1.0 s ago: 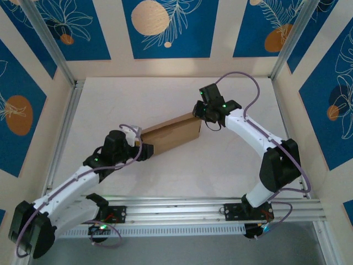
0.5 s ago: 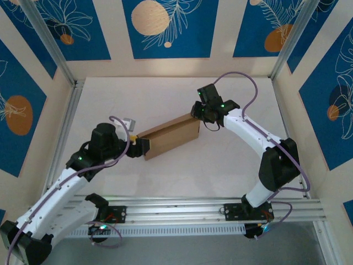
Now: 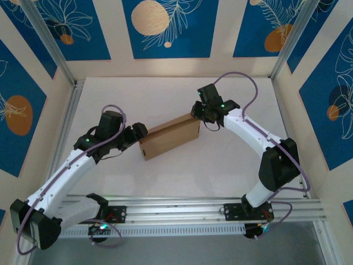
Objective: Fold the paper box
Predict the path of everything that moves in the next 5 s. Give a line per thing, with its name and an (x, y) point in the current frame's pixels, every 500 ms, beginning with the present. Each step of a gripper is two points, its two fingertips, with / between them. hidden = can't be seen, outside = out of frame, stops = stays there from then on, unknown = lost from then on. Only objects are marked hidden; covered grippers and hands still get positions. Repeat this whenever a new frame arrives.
brown cardboard box: (169, 136) (169, 136) (169, 136) (169, 135) (169, 135) (169, 135) (169, 138) (169, 141) (168, 142) (170, 132) (174, 122)
robot's left gripper: (133, 139)/(145, 131) (134, 144)/(142, 134) (135, 146)/(143, 139) (136, 142)/(142, 136) (134, 142)/(141, 134) (133, 135)/(143, 129) (134, 132)/(144, 128) (132, 156)/(141, 151) (128, 145)/(144, 142) (141, 132)/(151, 130) (140, 124)/(156, 120)
robot's right gripper: (195, 112)/(200, 114) (194, 112)/(199, 114) (194, 113)/(199, 115) (196, 115)/(198, 116) (195, 115)/(200, 118) (199, 118)/(208, 123) (200, 124)/(205, 127) (203, 146)/(208, 148) (197, 144)/(206, 147) (194, 134)/(200, 137) (195, 120)/(205, 125)

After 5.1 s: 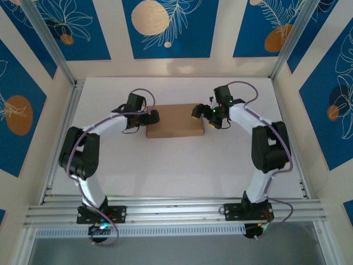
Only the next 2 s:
robot's left gripper: (139, 121)/(156, 118) (103, 117)/(125, 115) (102, 131)/(121, 131) (106, 127)/(125, 128) (105, 126)/(124, 127)
robot's right gripper: (194, 116)/(208, 123) (210, 110)/(229, 107) (224, 120)/(243, 120) (231, 112)/(250, 113) (223, 121)/(241, 121)

